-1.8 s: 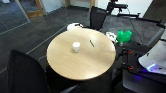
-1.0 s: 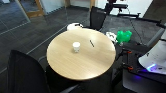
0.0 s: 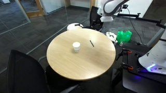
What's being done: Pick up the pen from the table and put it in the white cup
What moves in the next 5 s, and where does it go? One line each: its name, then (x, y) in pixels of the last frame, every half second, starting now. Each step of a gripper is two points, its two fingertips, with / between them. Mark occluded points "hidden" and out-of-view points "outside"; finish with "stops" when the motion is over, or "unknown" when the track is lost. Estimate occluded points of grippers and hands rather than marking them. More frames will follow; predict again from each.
black pen: (92, 43) (92, 43) (92, 43) (92, 43) (92, 43) (92, 43) (92, 43) (92, 43) (92, 43) (91, 43) (88, 41)
gripper: (98, 28)/(92, 29) (97, 30)/(91, 30) (97, 31)/(92, 32) (98, 34)/(92, 35) (98, 38)/(92, 39) (97, 40)/(91, 40) (96, 41)/(90, 41) (94, 42)/(89, 42) (92, 42)/(89, 42) (91, 42)/(90, 42) (88, 39)/(87, 40)

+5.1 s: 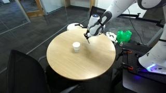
black pen: (88, 40) (88, 36) (88, 33) (89, 31) (90, 30) (91, 29) (92, 28) (93, 25) (91, 27) (89, 28) (88, 29)
gripper: (88, 39)/(87, 39) (87, 34)/(86, 34) (88, 32)/(87, 32) (89, 30)/(88, 31) (91, 29)/(90, 29) (91, 29)/(90, 29) (90, 29)/(89, 29) (90, 27)/(90, 27) (87, 28)/(87, 28) (87, 28)/(87, 28) (85, 30)/(85, 30)

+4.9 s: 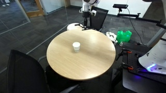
black pen: (88, 29) (87, 30) (86, 32) (84, 33) (81, 35) (77, 36) (74, 35) (73, 36) (74, 37) (75, 38) (76, 40)
gripper: (85, 30)/(85, 30) (84, 31)/(84, 31) (83, 32)/(83, 32) (81, 33)/(81, 33) (78, 35)/(78, 34) (76, 36)/(77, 35) (71, 34)/(72, 34) (71, 35)/(71, 35) (72, 35)/(73, 36) (74, 37)/(74, 37) (74, 39)/(75, 40)

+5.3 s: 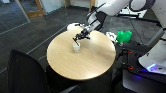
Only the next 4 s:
black pen: (76, 42) (76, 42) (76, 43) (76, 44) (77, 45) (75, 46) stops
gripper: (74, 40)/(75, 41) (74, 41)/(74, 41) (74, 42)/(75, 42) (75, 43)/(75, 43) (74, 43)/(76, 44) (74, 41)/(77, 44) (72, 38)/(76, 42) (71, 33)/(74, 37) (70, 30)/(74, 34)

